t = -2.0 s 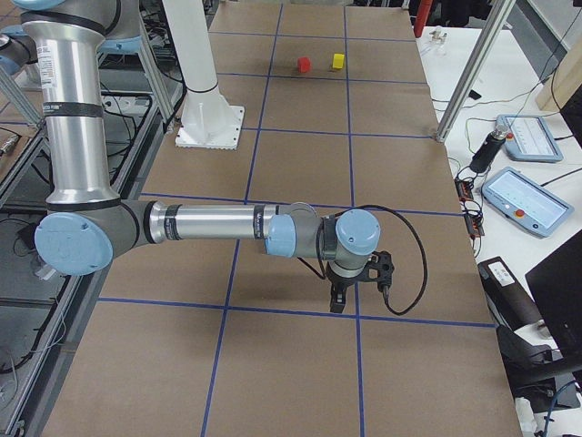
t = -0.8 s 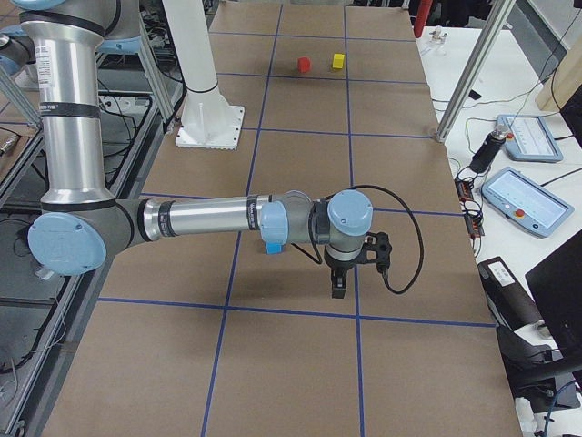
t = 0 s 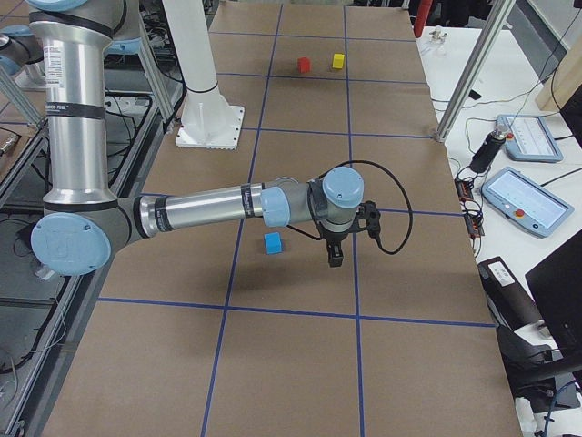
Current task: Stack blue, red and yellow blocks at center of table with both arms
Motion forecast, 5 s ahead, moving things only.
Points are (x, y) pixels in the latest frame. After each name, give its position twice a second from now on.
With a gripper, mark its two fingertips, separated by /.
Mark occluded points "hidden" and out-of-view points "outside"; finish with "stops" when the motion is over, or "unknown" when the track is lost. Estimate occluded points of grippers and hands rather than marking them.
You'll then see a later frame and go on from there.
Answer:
blue block: (273, 243) (273, 243) (273, 243) (273, 243) (274, 242) (275, 242) (282, 235) (321, 189) (348, 153) (344, 140) (340, 129)
robot's right gripper: (312, 225)/(317, 253) (294, 229)/(298, 254) (284, 228)/(289, 252) (274, 227)/(279, 250) (271, 231)/(275, 254) (270, 235)/(274, 256) (277, 233)/(279, 245) (317, 189)/(319, 201) (351, 145)/(354, 155) (345, 127)/(347, 135) (337, 127)/(339, 134)

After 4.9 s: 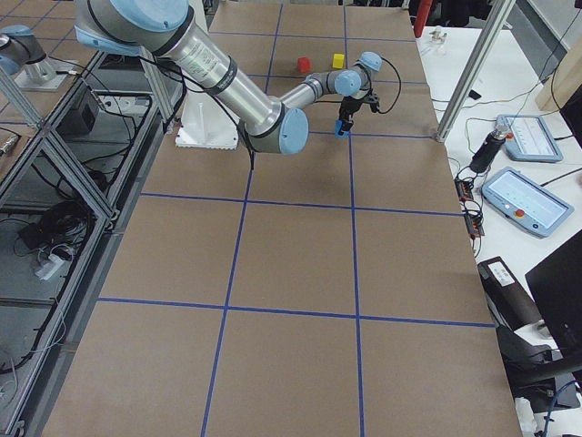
robot's left gripper: outside/(340, 6) outside/(340, 6) outside/(340, 6) outside/(341, 6) outside/(341, 5) (342, 5)/(343, 12) (322, 28)/(326, 36) (306, 47)/(311, 56) (301, 54)/(306, 64) (301, 56)/(307, 66) (303, 59)/(308, 69)
robot's right gripper: (338, 127)/(340, 134) (335, 125)/(336, 133) (333, 125)/(334, 133) (333, 123)/(334, 133) (337, 113)/(337, 127) (346, 110)/(346, 124) (353, 129)/(354, 146) (358, 146)/(361, 163) (357, 151)/(360, 168) stops

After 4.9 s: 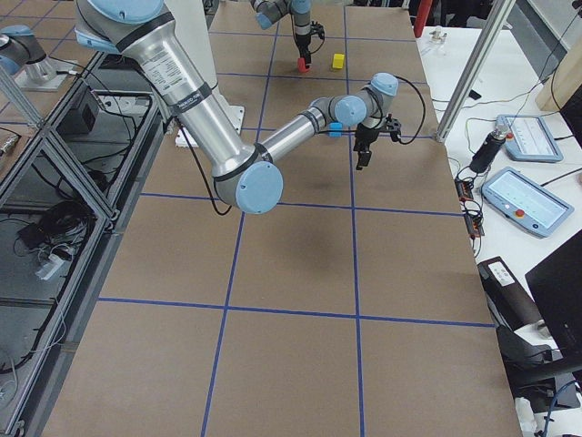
red block: (304, 65) (303, 64) (303, 64) (312, 72) (327, 86) (338, 99) (338, 107) (337, 114) stops
robot's left gripper: (303, 59)/(307, 69) (303, 59)/(307, 69) (304, 61)/(306, 68) (307, 58)/(310, 64) (326, 71)/(328, 79) (341, 100)/(342, 108) (341, 110)/(341, 118) stops
robot's right gripper: (355, 152)/(358, 169) (354, 150)/(357, 168) (353, 149)/(356, 167) (353, 148)/(356, 165) (355, 150)/(358, 167) (369, 171)/(373, 190) (374, 184)/(378, 206) stops

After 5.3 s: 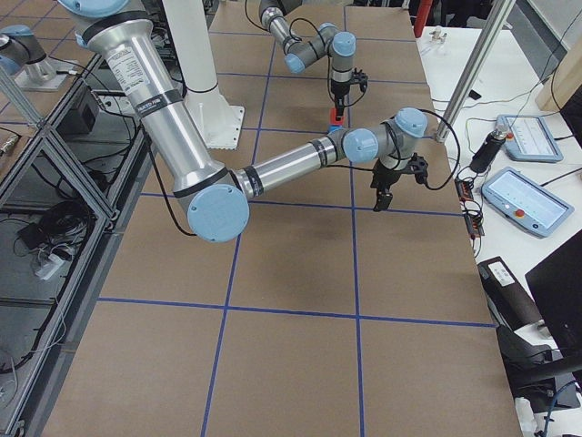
robot's left gripper: (338, 113)/(338, 121) (335, 111)/(335, 124) (340, 101)/(341, 114) (352, 55)/(352, 66) (347, 35)/(344, 46) (347, 43)/(345, 53) (347, 46)/(346, 56) (343, 52)/(341, 61) (340, 55)/(338, 65) stops

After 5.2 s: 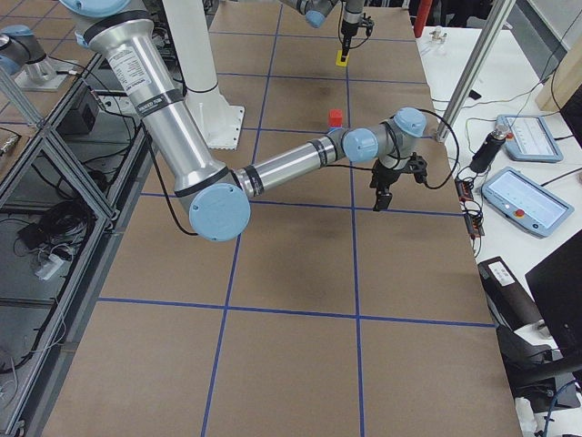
yellow block: (342, 58) (345, 72) (339, 91) (335, 101) (335, 104) stops
robot's left gripper: (343, 56)/(342, 62) (347, 66)/(348, 73) (339, 90)/(341, 98) (334, 101)/(335, 109) (334, 103)/(335, 111) (336, 103)/(337, 111) (337, 104)/(338, 112) (337, 100)/(339, 112) (341, 91)/(344, 104) (339, 50)/(338, 60) (338, 13)/(336, 24)
robot's right gripper: (372, 188)/(376, 210) (373, 188)/(377, 209) (372, 192)/(376, 213) (371, 195)/(375, 216) (371, 195)/(375, 217) (371, 196)/(375, 218) (371, 196)/(375, 218) (371, 196)/(375, 218) (372, 196)/(376, 218) (378, 197)/(383, 220) (381, 214)/(385, 237)

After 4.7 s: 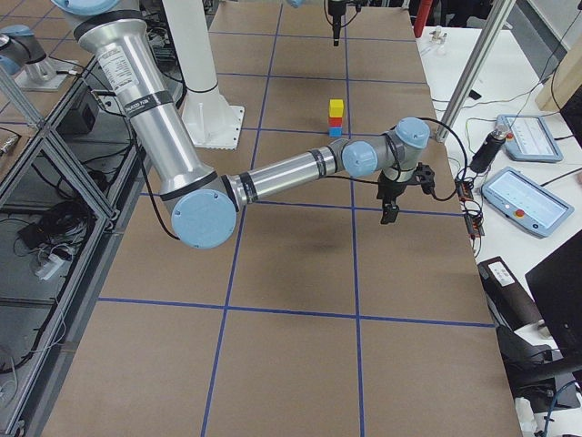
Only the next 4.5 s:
robot's left gripper: (337, 36)/(336, 46) (340, 6)/(336, 17) (339, 2)/(335, 11) outside/(336, 7) outside/(336, 4) outside outside stops
robot's right gripper: (379, 200)/(384, 223) (380, 222)/(384, 246) (368, 238)/(369, 266) (363, 254)/(363, 284) (359, 263)/(358, 295) (357, 264)/(355, 296) (356, 266)/(353, 298) (355, 270)/(353, 302) (349, 272)/(346, 304) (344, 274)/(341, 306)

